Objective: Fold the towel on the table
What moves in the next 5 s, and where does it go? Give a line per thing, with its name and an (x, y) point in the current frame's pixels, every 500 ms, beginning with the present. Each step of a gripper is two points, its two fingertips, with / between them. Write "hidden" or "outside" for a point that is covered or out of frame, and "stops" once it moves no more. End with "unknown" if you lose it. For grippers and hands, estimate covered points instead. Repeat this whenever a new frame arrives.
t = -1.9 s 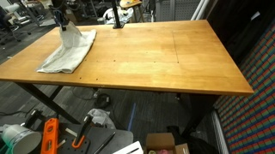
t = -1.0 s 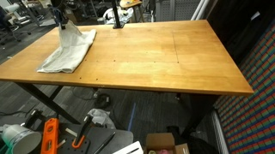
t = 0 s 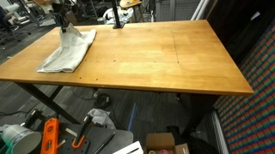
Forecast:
gripper: (65, 32)/(64, 32) (64, 34)/(64, 34) (64, 35)/(63, 34) (64, 34)/(61, 32) (75, 31)/(68, 26) (83, 30)/(77, 27) (86, 34)/(81, 32) (88, 36)/(85, 35) (90, 35)/(90, 35) (93, 34)/(93, 33) (95, 31)/(95, 31)

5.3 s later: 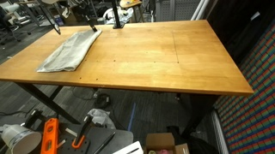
gripper: (96, 31)/(96, 31) (98, 30)/(98, 30) (98, 29)/(98, 29) (98, 30)/(97, 28) (93, 27)/(89, 24) (88, 26)/(81, 26) (84, 32)/(73, 34) (73, 46)/(57, 44) (64, 52)/(48, 47) (55, 59)/(38, 54) (48, 62)/(29, 57)

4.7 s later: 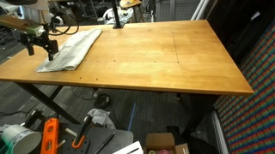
gripper: (51, 60)/(33, 56) (50, 63)/(30, 58) (49, 64)/(30, 61) (45, 67)/(25, 64) (41, 68)/(20, 65) (37, 69)/(16, 66) (35, 58)/(12, 54) (39, 42)/(20, 37) (52, 38)/(37, 33) (71, 36)/(60, 32) (82, 38)/(73, 34)

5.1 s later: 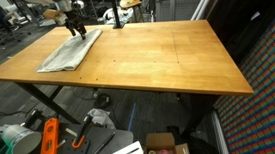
gripper: (84, 39)/(75, 36) (89, 42)/(81, 39) (93, 42)/(85, 38) (95, 43)/(87, 38) (96, 36)/(88, 31) (91, 38)/(88, 37) (79, 44)/(77, 44) (78, 45)/(77, 45) (80, 48)/(79, 47) (82, 48)/(81, 47) (84, 47)/(83, 46)

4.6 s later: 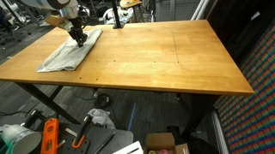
gripper: (82, 47)/(81, 47) (84, 47)/(83, 46) (83, 48)/(82, 47) (77, 39)/(75, 39) (68, 32)/(66, 32) (62, 29)/(61, 29) (70, 29)/(69, 29) (79, 33)/(78, 33) (82, 35)/(81, 34) (84, 34)/(83, 34) (86, 31)/(85, 31)

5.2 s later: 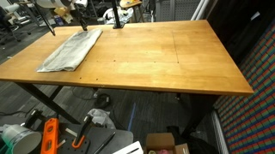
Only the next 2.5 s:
gripper: (86, 31)/(85, 30) (86, 29)/(85, 28) (91, 32)/(90, 31) (91, 37)/(88, 37) (74, 32)/(67, 34) (57, 28)/(39, 33)

